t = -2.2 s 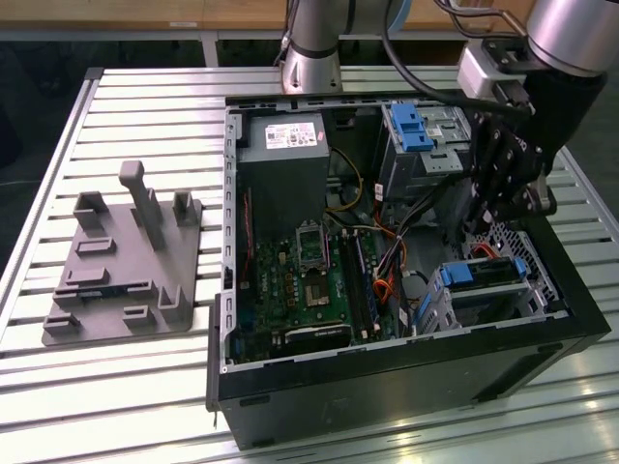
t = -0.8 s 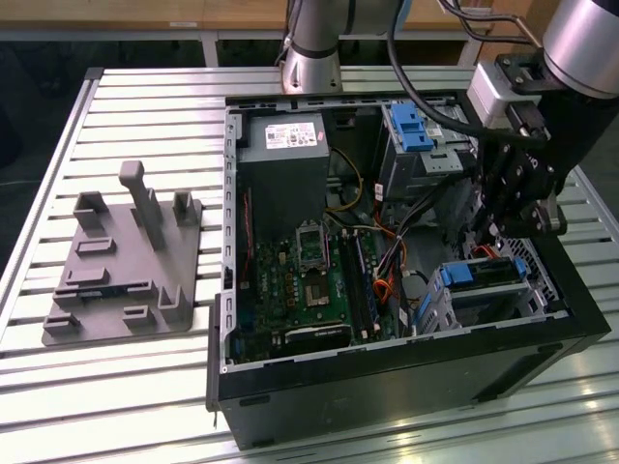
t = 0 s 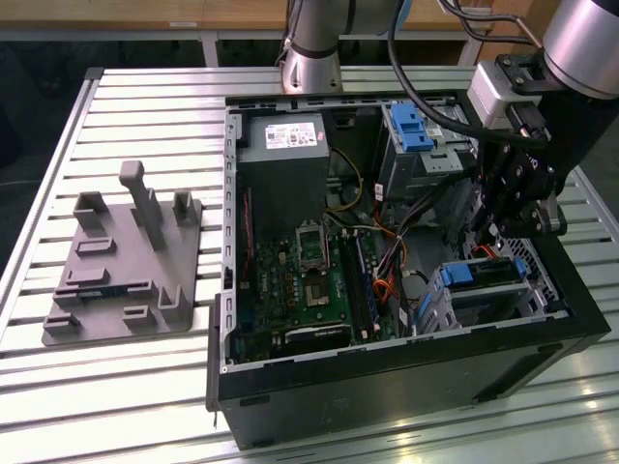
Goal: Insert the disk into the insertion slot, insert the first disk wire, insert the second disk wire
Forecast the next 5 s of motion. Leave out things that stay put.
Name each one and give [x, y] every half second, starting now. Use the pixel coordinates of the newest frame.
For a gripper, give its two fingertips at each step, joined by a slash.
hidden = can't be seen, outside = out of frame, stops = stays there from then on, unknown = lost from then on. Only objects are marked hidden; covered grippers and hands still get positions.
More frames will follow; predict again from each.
black disk cable connector: [475, 243] [477, 245] [478, 248] [480, 250] [481, 252] stops
gripper: [483, 212]/[488, 218] [484, 213]/[488, 219] [487, 216]/[491, 222] [489, 218]/[493, 224] [490, 219]/[494, 226] stops

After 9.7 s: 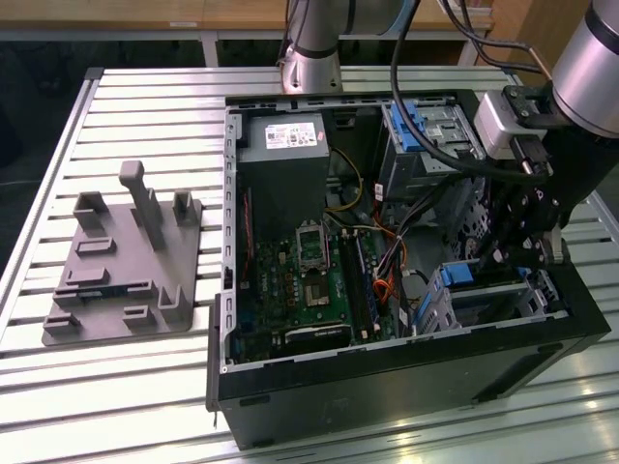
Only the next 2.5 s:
gripper: [492, 231]/[496, 238] [492, 232]/[496, 239] [491, 234]/[495, 240] [491, 226]/[500, 241] [496, 211]/[509, 231] [505, 199]/[515, 214]

